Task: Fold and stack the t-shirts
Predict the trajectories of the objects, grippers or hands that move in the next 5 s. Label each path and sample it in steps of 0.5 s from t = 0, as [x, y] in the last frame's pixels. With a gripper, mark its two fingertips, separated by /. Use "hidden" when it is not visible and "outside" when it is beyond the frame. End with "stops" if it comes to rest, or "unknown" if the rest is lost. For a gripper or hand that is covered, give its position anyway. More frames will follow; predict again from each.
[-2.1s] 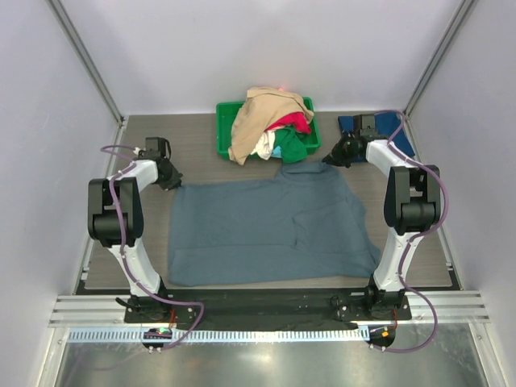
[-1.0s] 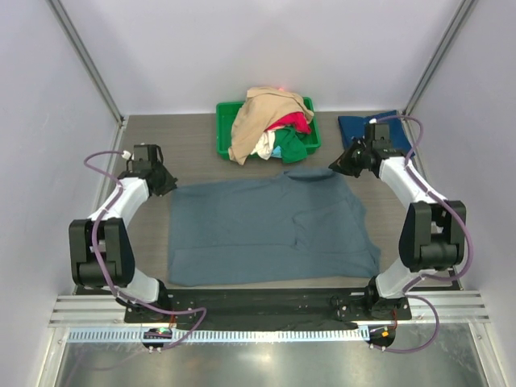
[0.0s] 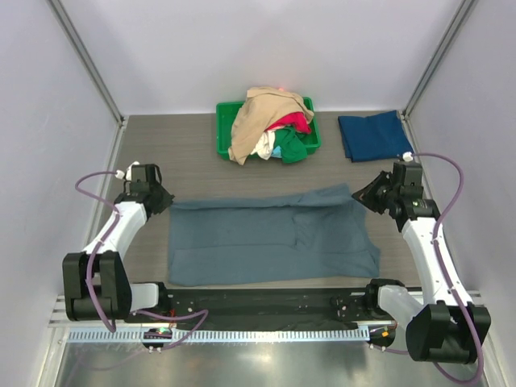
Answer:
grey-blue t-shirt: [274, 238] [275, 241] [276, 243] [275, 242] [274, 237] [282, 230] [293, 229] [295, 228] stops
robot's left gripper: [169, 202]/[169, 202] [168, 212]/[168, 212] [144, 229]/[158, 210] [173, 226]/[188, 214] [196, 226]/[209, 218] [220, 258]/[232, 251] [233, 274]/[249, 268] [204, 240]/[224, 233] [206, 254]/[224, 248] [215, 262]/[228, 257] [225, 274]/[226, 274]
robot's right gripper: [355, 196]/[355, 196] [362, 213]/[362, 213] [357, 212]/[374, 232] [325, 218]/[345, 235] [316, 211]/[336, 228] [308, 171]/[327, 186] [322, 163]/[343, 176] [306, 186]/[332, 197] [270, 304]/[296, 306] [265, 308]/[280, 310] [282, 310]/[282, 310]

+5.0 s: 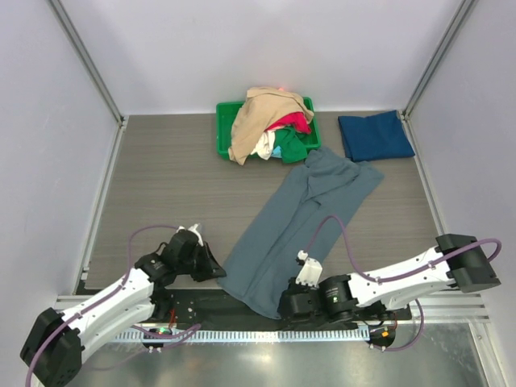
grey-blue t-shirt: [297, 229] [299, 238] [303, 234] [310, 221] [314, 217] [315, 215] stops
robot's left gripper: [225, 273]/[225, 273] [233, 282]/[233, 282] [238, 278]/[238, 278] [238, 264]/[238, 264] [253, 225]/[253, 225] [282, 199]/[282, 199] [282, 195]/[282, 195] [288, 187]/[293, 187] [263, 185]/[283, 186] [243, 223]/[262, 222] [245, 226]/[262, 225]
robot's right gripper: [281, 310]/[281, 310] [308, 327]/[308, 327] [283, 295]/[283, 295] [303, 229]/[303, 229] [327, 250]/[327, 250] [335, 228]/[335, 228] [339, 222]/[339, 222] [340, 222]/[352, 230] [344, 197]/[366, 216] [308, 215]/[327, 224] [334, 209]/[351, 220]

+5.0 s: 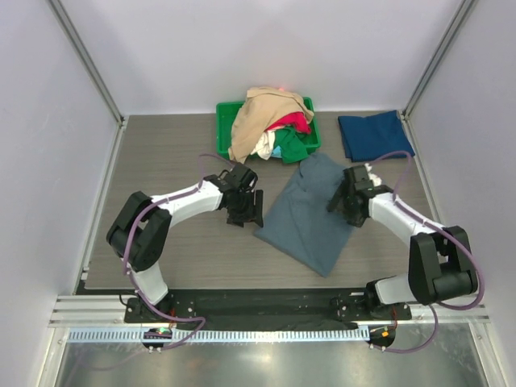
grey-blue t-shirt: [315, 213] [315, 213] [303, 220] [276, 228] [272, 230] [272, 230] [272, 230] [272, 230] [273, 230] stops
robot's left gripper: [245, 225]/[263, 224] [256, 232]/[270, 230] [255, 246]/[255, 246] [239, 272]/[239, 272] [229, 274]/[243, 269] [230, 274]/[244, 269] [229, 276]/[241, 271] [230, 278]/[243, 273] [233, 280]/[244, 275] [241, 286]/[246, 283] [243, 280]/[243, 280]
robot's right gripper: [330, 211]/[347, 221] [339, 201]/[359, 214] [328, 205]/[348, 216] [290, 208]/[311, 211] [306, 212]/[332, 217] [307, 268]/[326, 274] [304, 288]/[313, 290] [307, 288]/[307, 288] [314, 283]/[315, 283] [316, 282]/[317, 282] [316, 276]/[316, 276]

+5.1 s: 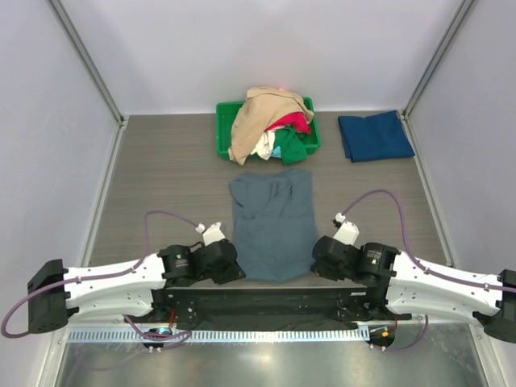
grey-blue t-shirt: [273, 225] [273, 208] [274, 201] [274, 198] [272, 195] [273, 193] [277, 191] stops
robot's left gripper: [243, 274]/[244, 274] [235, 229]/[235, 229] [235, 192]/[235, 192] [236, 183]/[236, 183] [234, 179]/[234, 179] [233, 179]/[237, 178] [210, 168]/[229, 161] [221, 198]/[231, 194] [249, 199]/[253, 197] [251, 208]/[254, 207] [220, 196]/[237, 193]
robot's right gripper: [314, 269]/[314, 269] [318, 222]/[318, 222] [316, 186]/[316, 186] [311, 180]/[312, 180] [306, 177]/[307, 177] [308, 176]/[308, 176] [309, 168]/[330, 175] [281, 178]/[289, 180] [268, 202]/[268, 202] [277, 218]/[277, 218] [278, 192]/[298, 195]

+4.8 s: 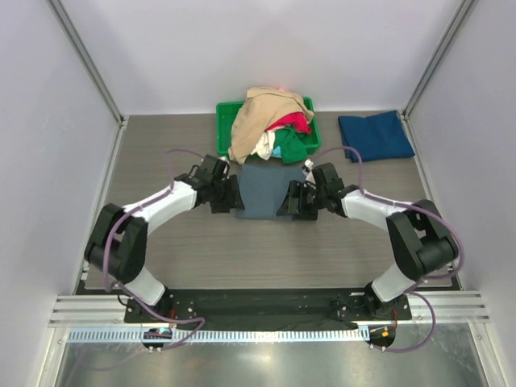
grey-blue t-shirt: [277, 193] [277, 193] [277, 193] [284, 192] [299, 191] [350, 167] [363, 145] [372, 134] [373, 128] [377, 130] [381, 138]
robot's left gripper: [231, 210]/[244, 207] [190, 205]/[209, 203] [171, 215]/[193, 213] [168, 218]/[190, 215] [164, 217]/[187, 214] [166, 217]/[188, 214] stops
robot's right gripper: [278, 213]/[292, 217] [302, 181]/[323, 188] [304, 177]/[324, 184] [304, 178]/[305, 178] [335, 174]/[336, 174] [369, 136]/[370, 136] [377, 111]/[378, 111] [386, 99]/[387, 100] [388, 88]/[389, 89] [394, 98]/[395, 98] [382, 120]/[403, 123]

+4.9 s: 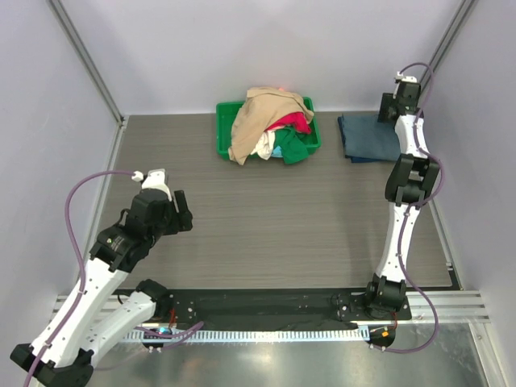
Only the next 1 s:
robot's right gripper: [383, 117]/[401, 118] [402, 86]/[429, 94] [330, 103]/[357, 112]

